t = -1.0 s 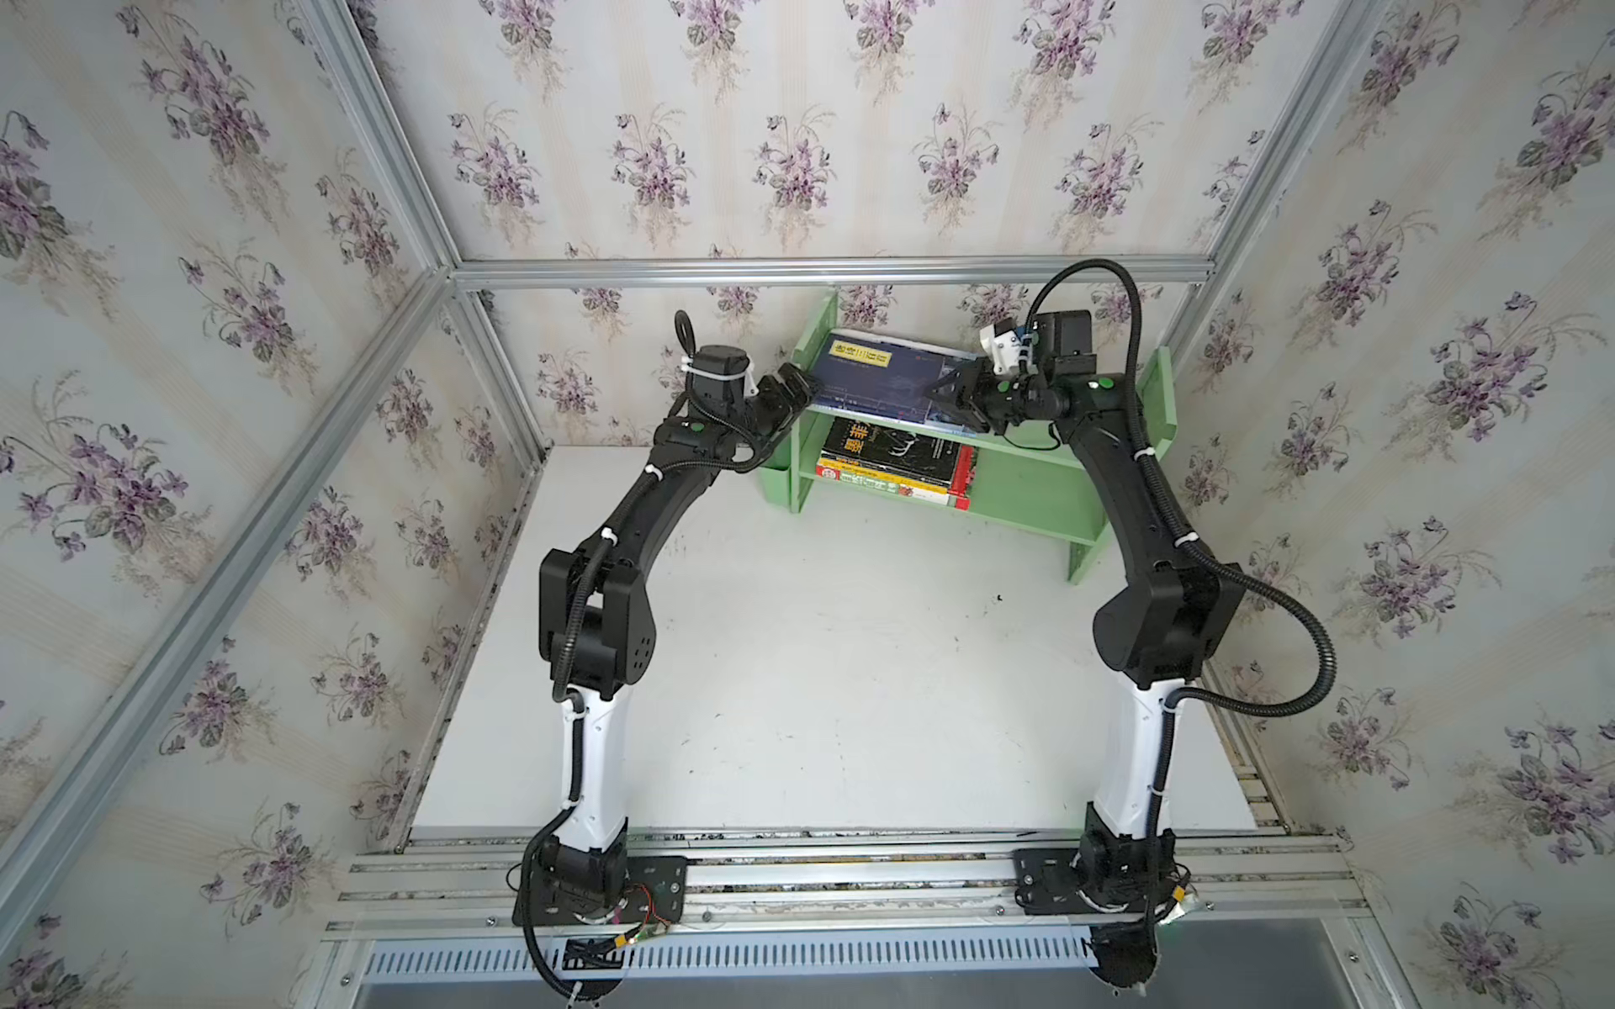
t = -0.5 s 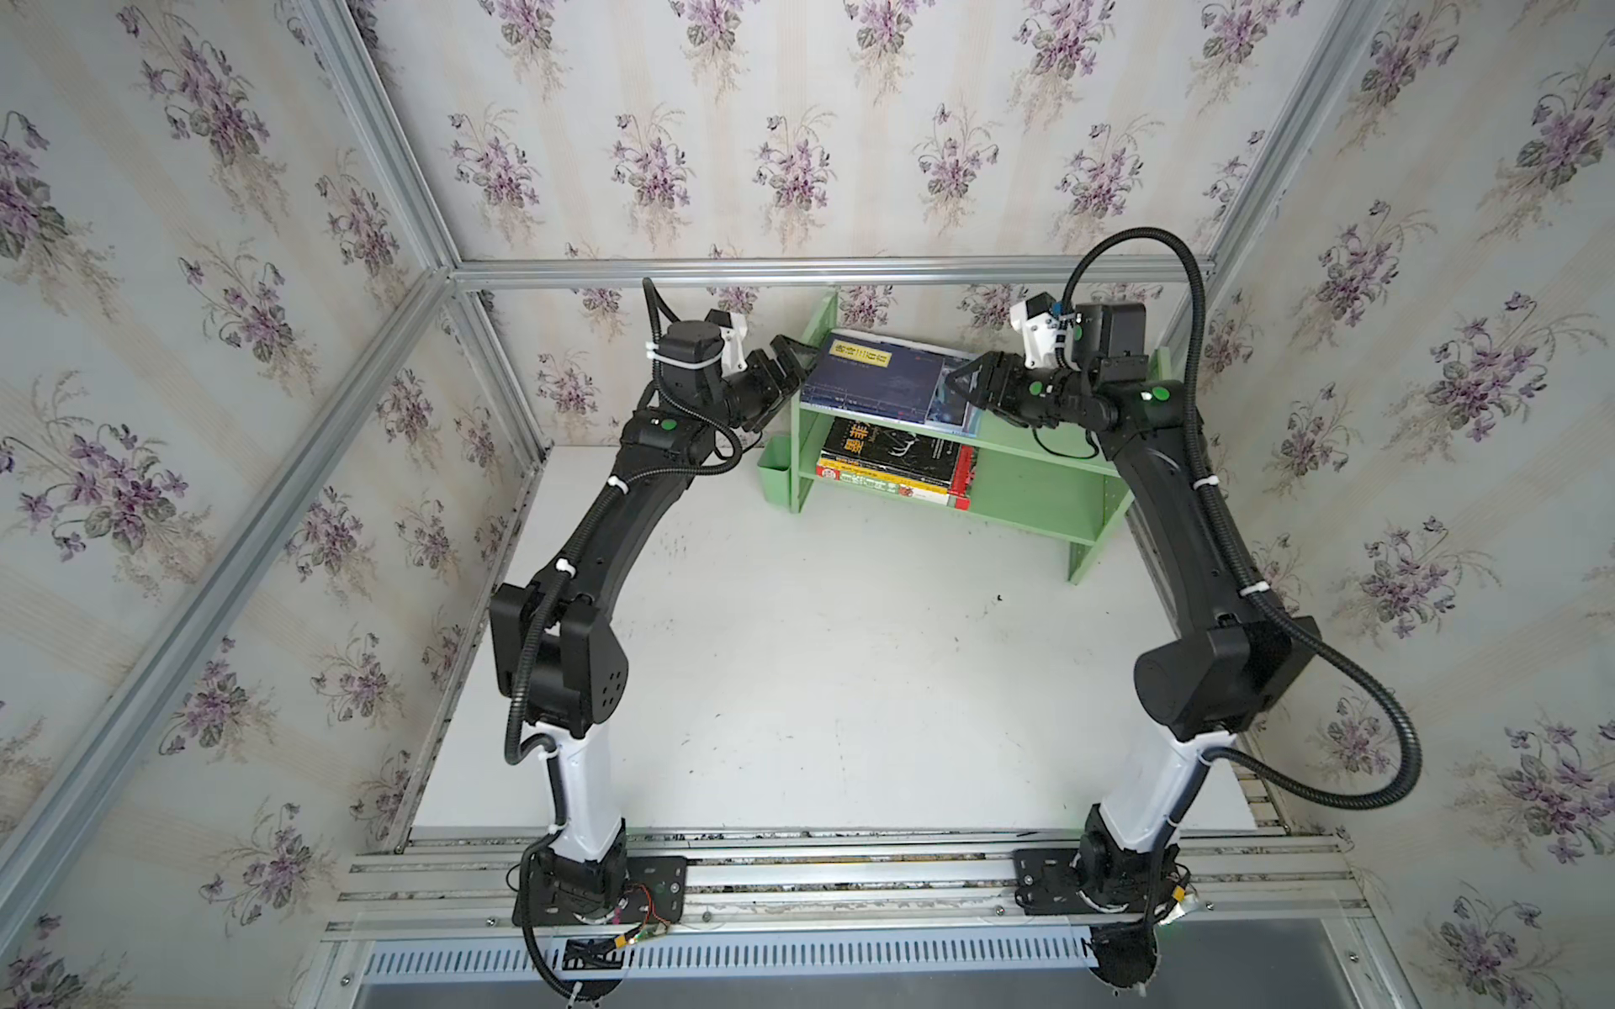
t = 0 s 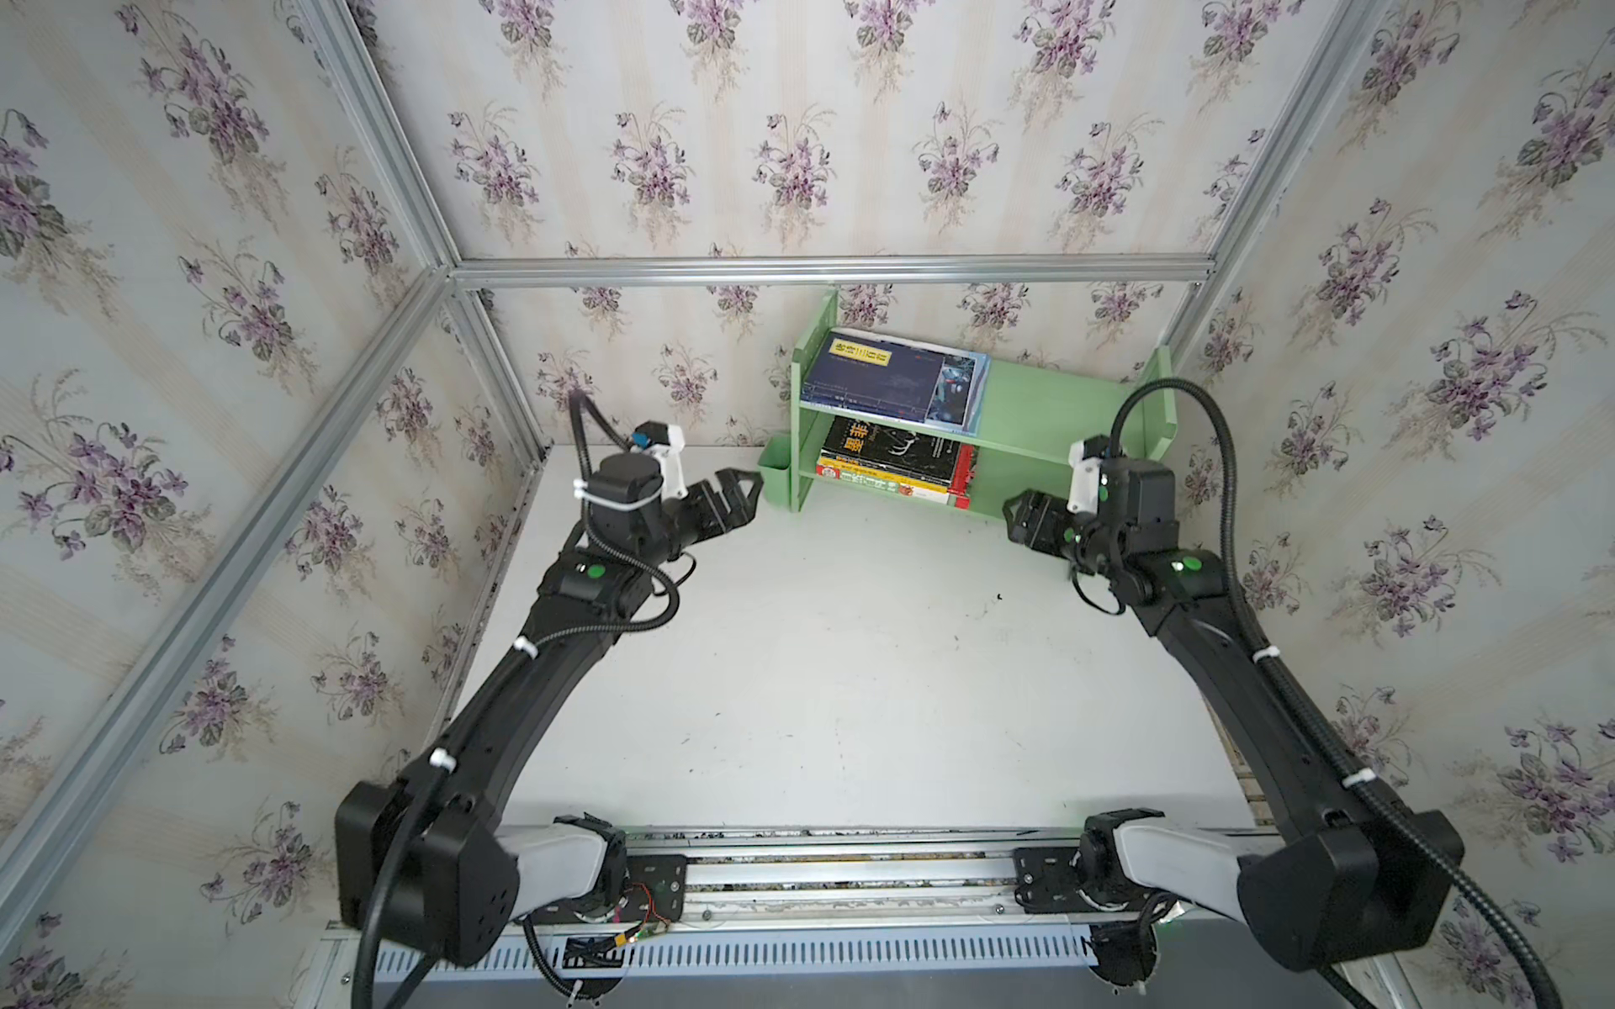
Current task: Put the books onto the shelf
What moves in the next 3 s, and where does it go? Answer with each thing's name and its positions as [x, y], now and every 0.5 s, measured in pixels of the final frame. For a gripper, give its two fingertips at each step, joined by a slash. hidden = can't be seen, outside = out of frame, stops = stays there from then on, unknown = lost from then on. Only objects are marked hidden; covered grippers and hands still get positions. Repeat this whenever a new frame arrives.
robot's left gripper: [710, 497]/[760, 478] [587, 598]/[654, 582] [552, 630]/[619, 606] [582, 591]/[647, 579] stops
robot's right gripper: [1005, 505]/[1051, 519] [1054, 603]/[1114, 616] [1026, 583]/[1090, 591] [1019, 591]/[1082, 597] [1013, 578]/[1075, 582] stops

